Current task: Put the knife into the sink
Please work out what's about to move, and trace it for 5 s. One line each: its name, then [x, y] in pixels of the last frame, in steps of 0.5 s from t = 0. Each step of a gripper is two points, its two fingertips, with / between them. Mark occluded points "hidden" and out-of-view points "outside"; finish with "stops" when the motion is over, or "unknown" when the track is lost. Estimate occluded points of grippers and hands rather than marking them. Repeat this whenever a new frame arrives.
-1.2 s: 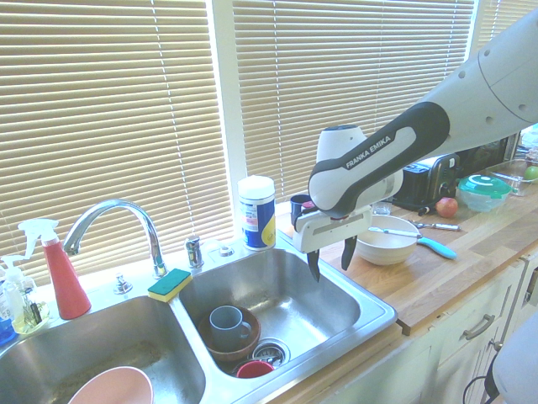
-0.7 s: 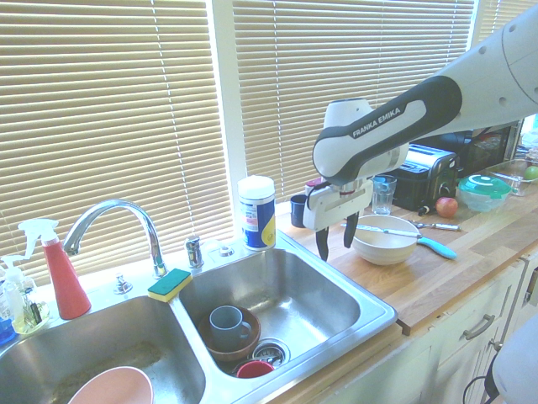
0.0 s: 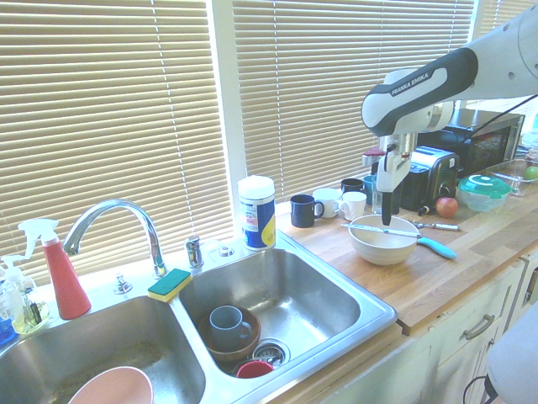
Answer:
silver table knife: [382, 231] [382, 231] [382, 231] [382, 231] [381, 231] [370, 217] [346, 193] [291, 204] [278, 256] [269, 310] [275, 339]
robot gripper: [386, 226]/[395, 214] [401, 238]/[411, 226] [401, 241]/[409, 230] [399, 243]/[406, 234] [400, 244]/[404, 239] [388, 227]/[392, 223] [362, 205]/[367, 202] [298, 216]/[304, 212] [282, 271]/[288, 268] [270, 327]/[276, 324] [277, 357]/[283, 354]

